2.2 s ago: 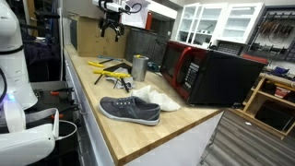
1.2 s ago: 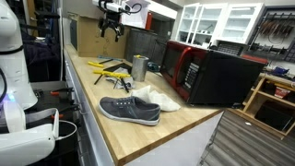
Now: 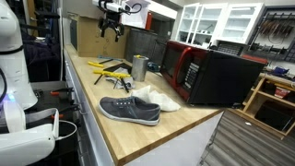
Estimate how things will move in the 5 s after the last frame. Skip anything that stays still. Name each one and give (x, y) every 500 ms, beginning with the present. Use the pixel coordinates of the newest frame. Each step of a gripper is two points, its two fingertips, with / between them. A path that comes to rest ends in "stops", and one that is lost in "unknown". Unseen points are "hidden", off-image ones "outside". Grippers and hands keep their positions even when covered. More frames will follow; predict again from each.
gripper: (116, 42)/(103, 37) (116, 42)/(103, 37) (116, 42)/(103, 38) (119, 42)/(106, 37) (128, 41)/(115, 37) (138, 44)/(125, 40) (144, 47)/(131, 43) (146, 51)/(134, 47) (145, 56)/(133, 52) (144, 57)/(136, 54) (140, 57)/(138, 57)

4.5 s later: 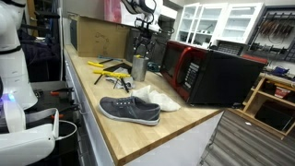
yellow T-handle hex key: (138, 60) (138, 60) (138, 54) (137, 42) (132, 35) (123, 38) (117, 44) (114, 50) (114, 54) (114, 57) (114, 58)
gripper: (144, 57)/(135, 54) (140, 58)/(138, 57) (140, 53)/(138, 53) (140, 39)/(138, 39) (134, 32)/(132, 32) (124, 36)/(122, 35) (117, 42)/(115, 42) (114, 48)/(112, 47) (116, 53)/(114, 52) (114, 55)/(112, 55) (114, 56)/(112, 55)

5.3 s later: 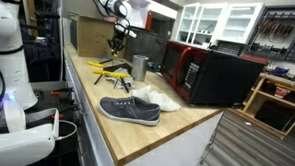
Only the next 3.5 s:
gripper: (115, 56)/(113, 55) (116, 56)/(113, 56) (119, 57)/(111, 55) (120, 48)/(108, 46) (119, 43)/(106, 39) (123, 40)/(111, 36) (122, 31)/(113, 28) (121, 27)/(114, 25)

